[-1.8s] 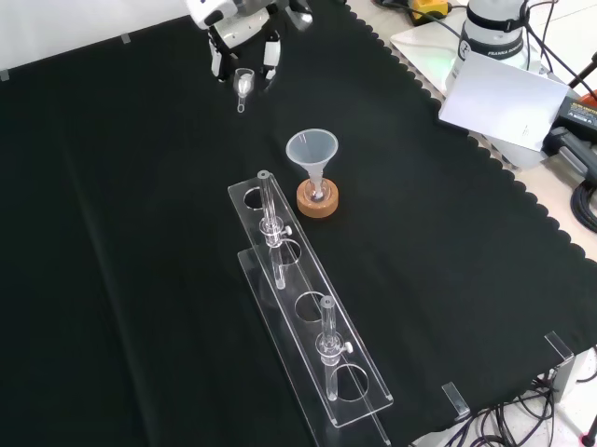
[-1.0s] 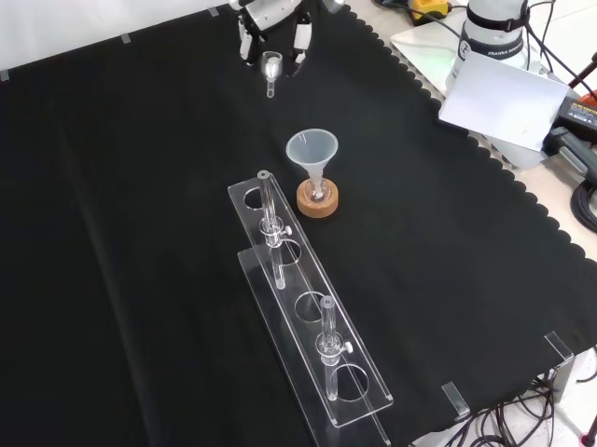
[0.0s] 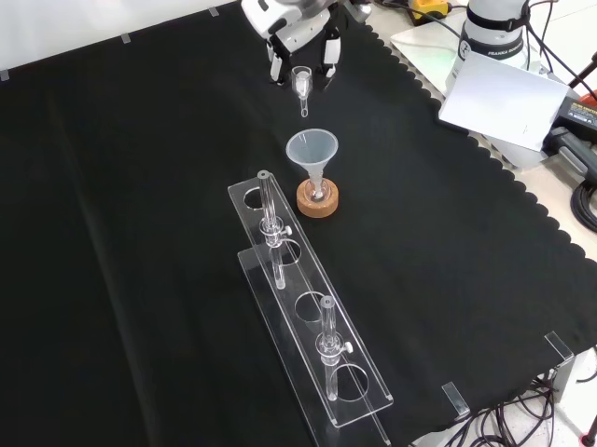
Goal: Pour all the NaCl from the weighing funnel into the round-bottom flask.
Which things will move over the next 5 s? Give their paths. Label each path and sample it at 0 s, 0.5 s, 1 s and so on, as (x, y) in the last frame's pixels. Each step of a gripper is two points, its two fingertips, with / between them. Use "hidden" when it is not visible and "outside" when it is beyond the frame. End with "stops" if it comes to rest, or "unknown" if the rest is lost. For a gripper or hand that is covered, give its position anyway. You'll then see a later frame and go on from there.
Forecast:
glass weighing funnel: (302, 88) (303, 94) (303, 95) (305, 97) (307, 100) (308, 102) (309, 103) (309, 104) stops
white NaCl powder: (302, 85) (302, 89) (302, 90) (305, 93) (306, 95) (307, 97) (308, 99) (307, 101) stops
robot gripper: (291, 86)/(314, 84) (292, 92)/(315, 89) (292, 93)/(315, 90) (294, 95)/(317, 92) (296, 98)/(318, 94) (297, 99)/(319, 95) (298, 100)/(320, 96) stops

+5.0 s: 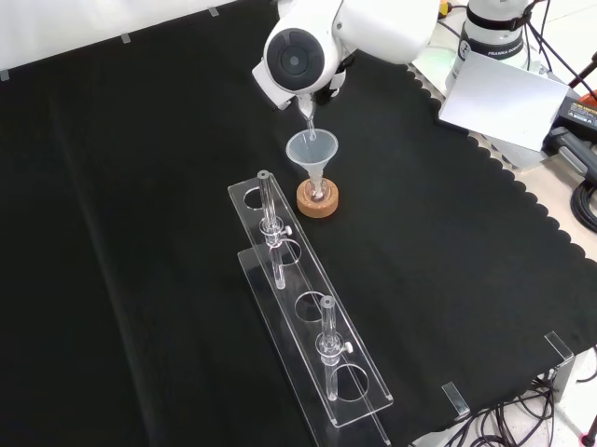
white NaCl powder: (306, 105) (307, 106) (308, 107) (309, 109) (310, 111) hidden (315, 162) (317, 196) stops

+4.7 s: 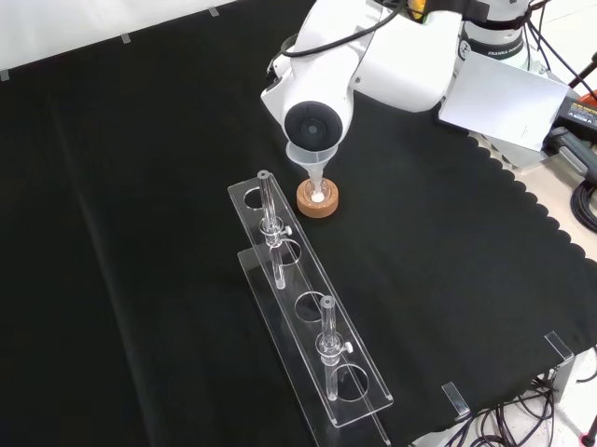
glass weighing funnel: hidden hidden hidden hidden hidden hidden hidden (308, 110) (306, 107) (303, 102) (301, 96)
robot gripper: (301, 113)/(324, 109) (302, 114)/(324, 110) (302, 115)/(324, 111) (302, 116)/(325, 113) (303, 119)/(326, 115) (304, 118)/(326, 114) (303, 114)/(325, 111) (298, 107)/(320, 105) (294, 102)/(317, 100) (291, 97)/(314, 95) (289, 92)/(312, 90)

